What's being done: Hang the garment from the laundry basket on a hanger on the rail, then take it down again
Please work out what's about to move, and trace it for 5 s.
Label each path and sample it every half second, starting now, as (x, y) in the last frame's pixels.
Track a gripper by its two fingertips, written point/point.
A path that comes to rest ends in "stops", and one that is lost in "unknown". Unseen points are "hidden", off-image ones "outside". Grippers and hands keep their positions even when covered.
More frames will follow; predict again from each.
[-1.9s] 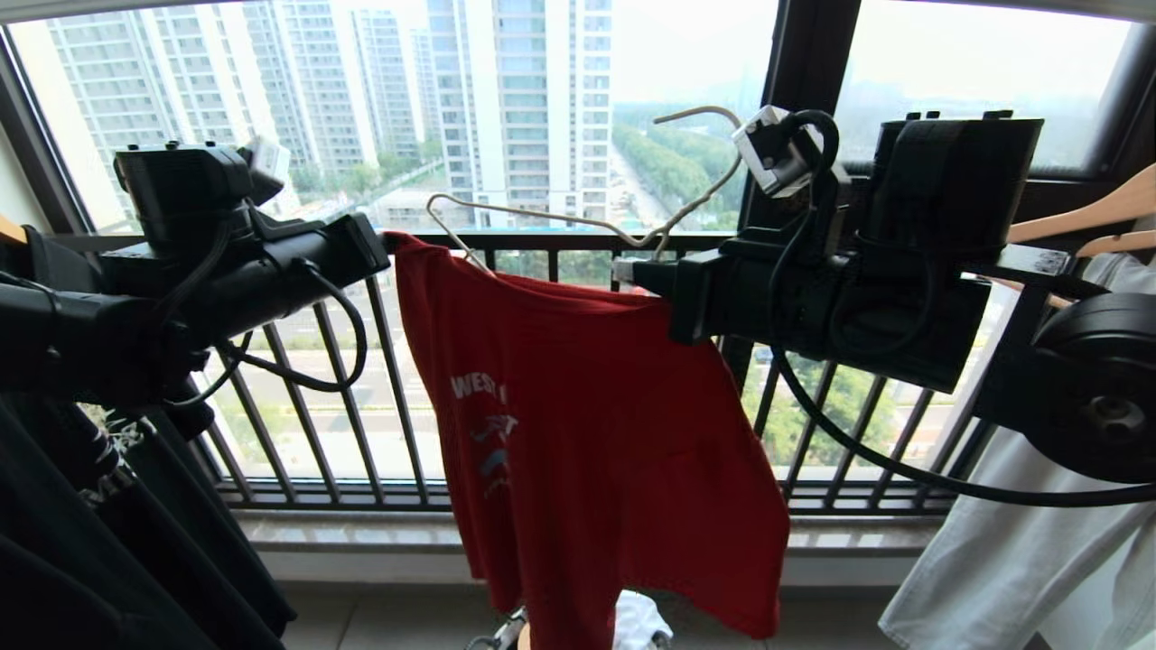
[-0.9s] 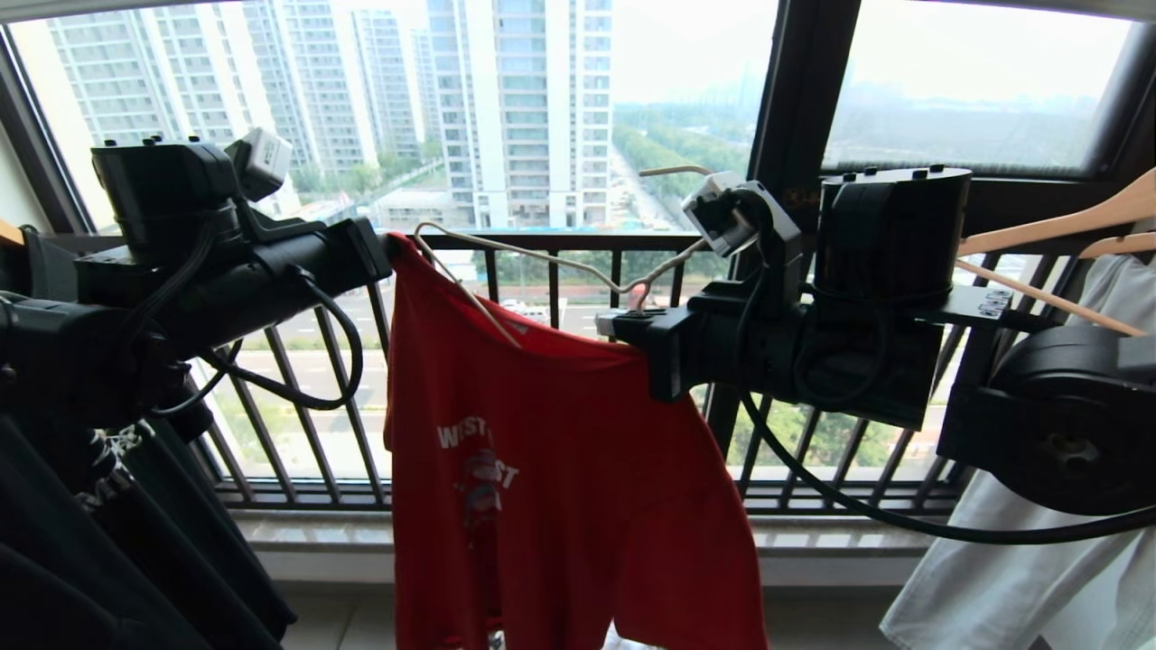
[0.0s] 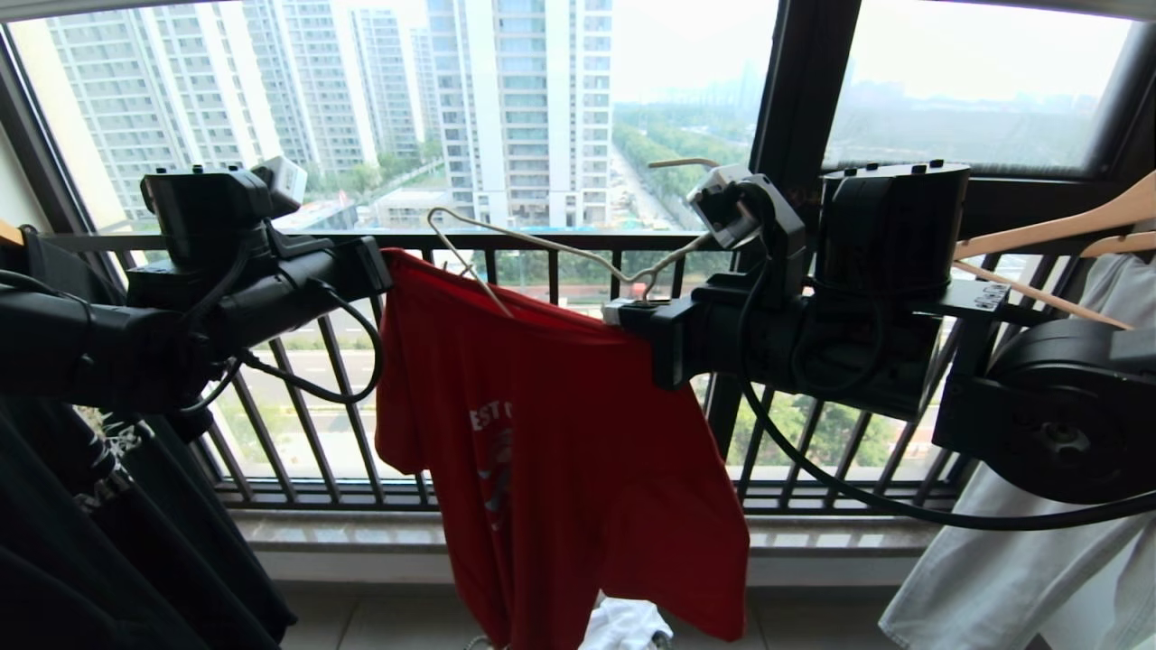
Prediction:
red T-shirt: (564, 459) (586, 474) (596, 480) (599, 492) (601, 504) (603, 512) (587, 516) (587, 519) (590, 521) (592, 524) (581, 528)
metal wire hanger: (591, 318) (594, 318) (592, 300) (589, 273) (586, 247) (582, 279) (578, 313) (579, 329) (580, 342) (582, 354) (573, 365)
robot's left gripper: (387, 256)/(390, 255) (412, 277)/(415, 276) (439, 296)/(441, 296) (471, 314)/(473, 313) (497, 327)/(499, 327) (514, 352)/(517, 352) (510, 370)/(512, 371) (504, 369)/(507, 370) (503, 420)/(505, 420) (503, 434)/(506, 435) (488, 427)/(490, 428)
robot's right gripper: (616, 308)/(620, 306) (616, 306)/(620, 304) (613, 288)/(617, 287) (601, 244)/(605, 244) (600, 222)/(604, 222) (594, 257)/(598, 256) (588, 288)/(591, 288) (593, 312)/(596, 312) (598, 323)/(601, 322) (597, 329)/(601, 328) (591, 340)/(594, 339)

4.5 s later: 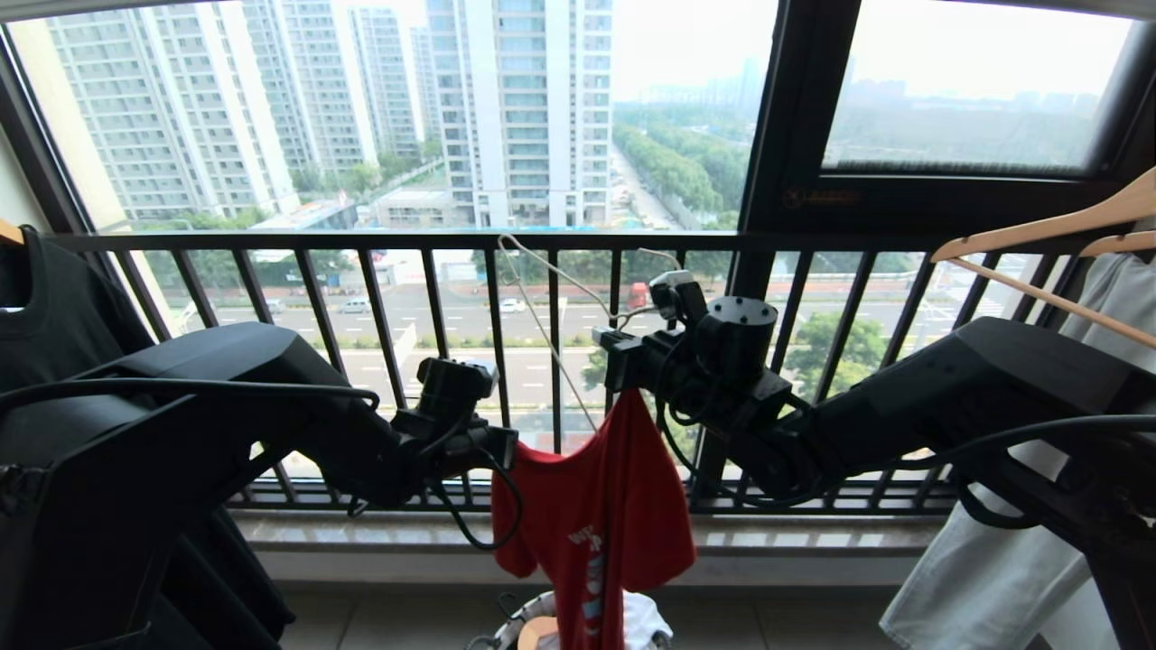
red T-shirt: (592, 524) (580, 528) (584, 531) (575, 537) (568, 537) (594, 538) (582, 540) (566, 527) (562, 528) (564, 537) (566, 546)
metal wire hanger: (582, 354) (573, 366) (569, 371) (559, 379) (555, 375) (555, 374) (542, 371) (540, 349) (539, 349) (537, 362) (535, 374)
robot's left gripper: (503, 435)/(506, 436) (487, 427)/(489, 427) (470, 423)/(500, 428) (449, 421)/(500, 429) (427, 439)/(486, 441) (418, 438)/(480, 427) (417, 433)/(476, 420) (438, 421)/(453, 417) (461, 425)/(463, 424) (495, 448)/(499, 447) (497, 436)/(534, 428)
robot's right gripper: (597, 330)/(600, 329) (590, 340)/(593, 340) (588, 347)/(591, 346) (574, 351)/(577, 350) (571, 350)/(574, 349) (567, 345)/(571, 345) (556, 345)/(559, 344) (551, 318)/(554, 318) (551, 310)/(555, 310) (554, 325)/(557, 325) (543, 339)/(546, 339)

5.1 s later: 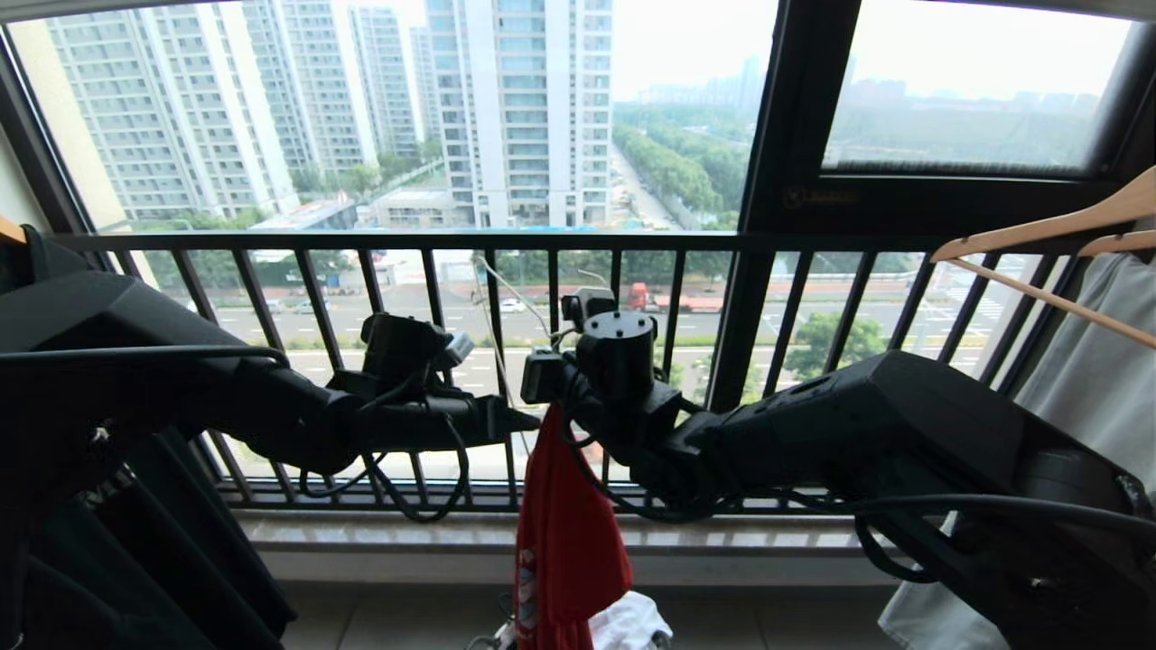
red T-shirt: (567, 549) (562, 559) (559, 617) (558, 641) stops
metal wire hanger: (535, 377) (528, 384) (532, 381) (550, 367) (568, 369) (579, 389) (606, 424) (694, 439) (739, 437) (684, 403) (629, 369)
robot's left gripper: (501, 427)/(542, 420) (508, 429)/(555, 424) (499, 432)/(549, 428) (495, 428)/(546, 423) (497, 442)/(544, 441) (513, 430)/(519, 430) (501, 394)/(503, 394) (475, 360)/(478, 360) (405, 325)/(407, 325) (328, 285)/(329, 285) (176, 183)/(176, 182)
robot's right gripper: (539, 346)/(543, 346) (535, 343)/(538, 343) (538, 337)/(541, 337) (546, 336)/(550, 336) (569, 318)/(572, 318) (572, 331)/(575, 331) (602, 374)/(606, 374) (688, 398)/(693, 397) (762, 382)/(768, 381) (751, 355)/(758, 352) (655, 305)/(662, 303)

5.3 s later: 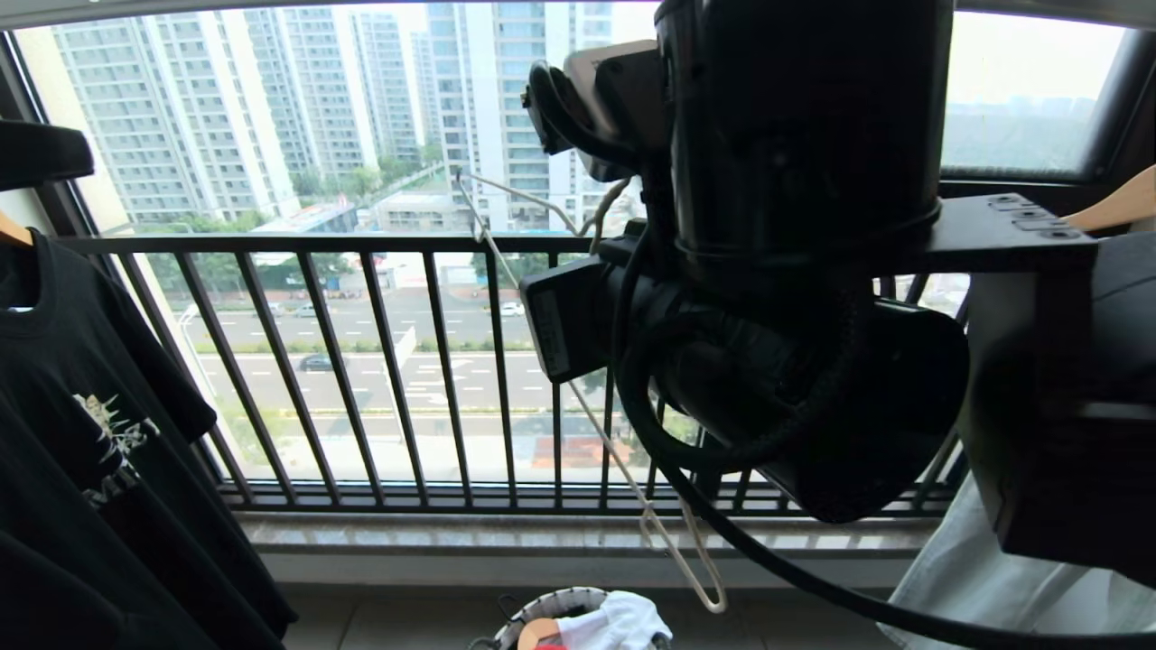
metal wire hanger: (592, 347) (509, 284) (472, 266) (477, 245) (501, 273) (535, 292) (556, 287) (571, 269) (632, 250) (696, 226) (710, 209)
robot's left gripper: (100, 144)/(98, 142) (21, 111)/(18, 109) outside outside (116, 126)/(117, 124) (281, 178)/(284, 176) (373, 158)/(376, 155) (401, 144)/(403, 139) (380, 123)/(382, 119) (350, 95)/(352, 89) (343, 97)/(345, 92)
robot's right gripper: (576, 267)/(583, 265) (494, 220)/(501, 218) (442, 182)/(448, 179) (429, 168)/(436, 165) (457, 183)/(464, 180) (501, 253)/(507, 250) (535, 232)/(542, 229) (532, 231)/(539, 227) (629, 179)/(636, 177) (702, 161)/(708, 159) (718, 144)/(725, 142)

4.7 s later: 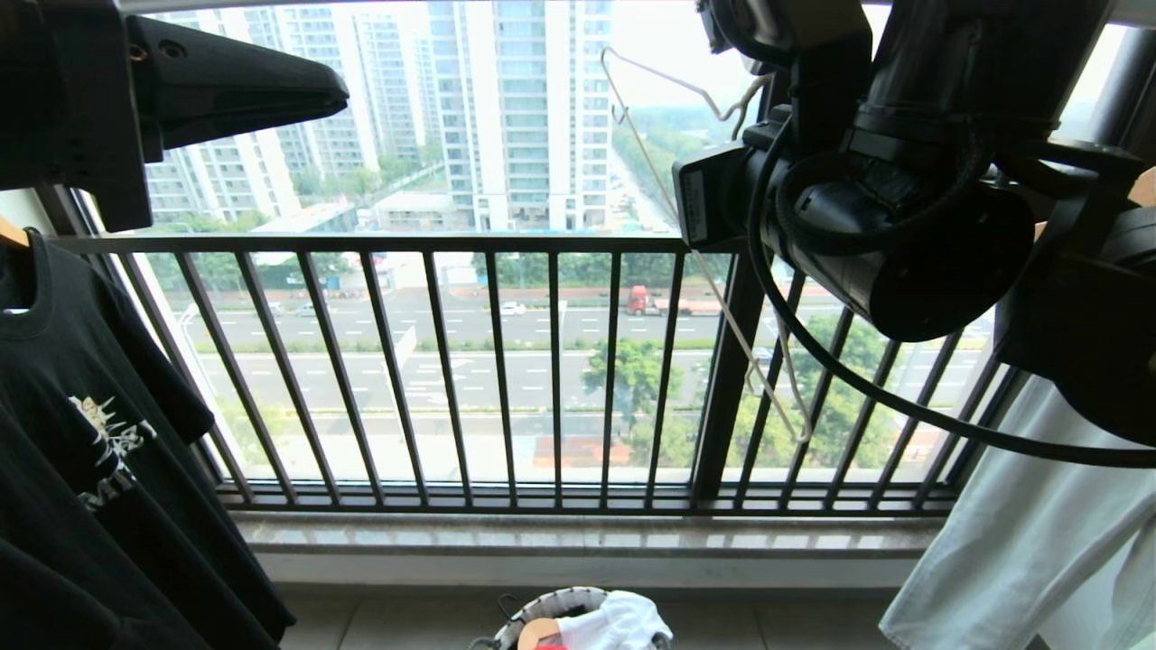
metal wire hanger: (715, 215) (704, 204) (701, 201) (701, 202) (706, 213) (728, 223) (751, 231) (750, 257) (720, 282) (680, 252) (661, 229)
robot's left gripper: (343, 90)/(345, 85) (341, 97)/(343, 92) (327, 85)/(329, 79) (312, 69)/(314, 64) (305, 63)/(306, 57) (291, 50)/(292, 44) (290, 51)/(291, 45) (318, 99)/(320, 94) (279, 336)/(280, 334) outside outside
robot's right gripper: (715, 150)/(722, 148) (710, 142)/(716, 140) (700, 144)/(706, 142) (697, 138)/(703, 136) (697, 156)/(703, 153) (679, 166)/(744, 130) (725, 195)/(827, 133) (853, 217)/(972, 131) outside outside outside

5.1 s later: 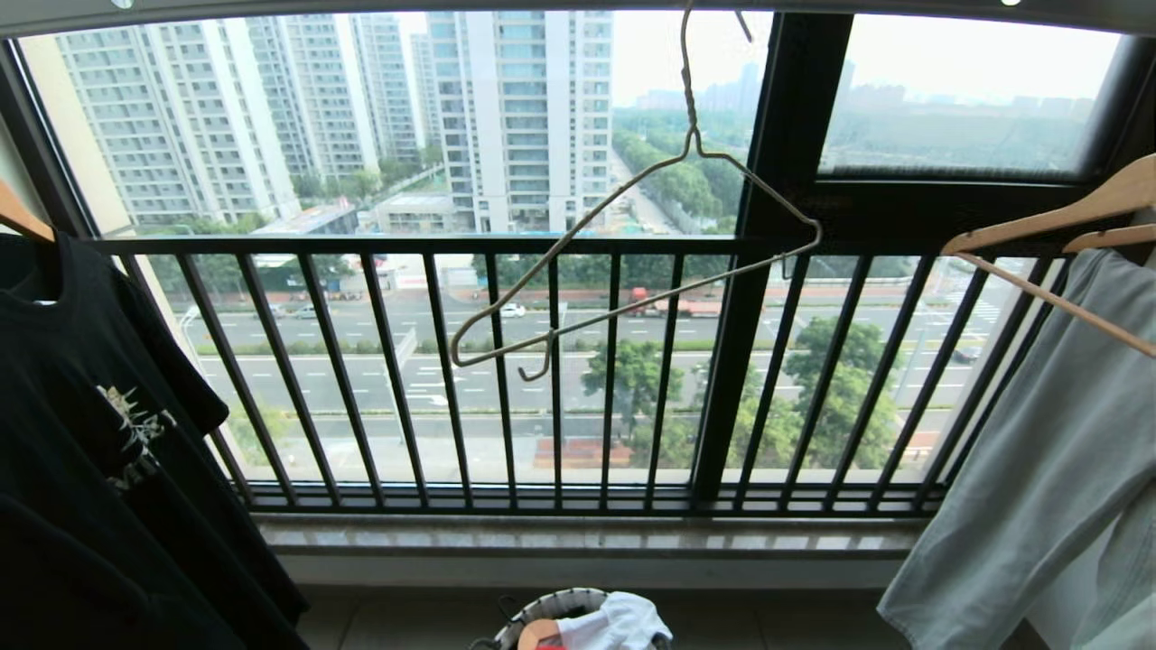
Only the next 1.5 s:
metal wire hanger: (657, 224) (661, 225) (652, 237) (650, 253)

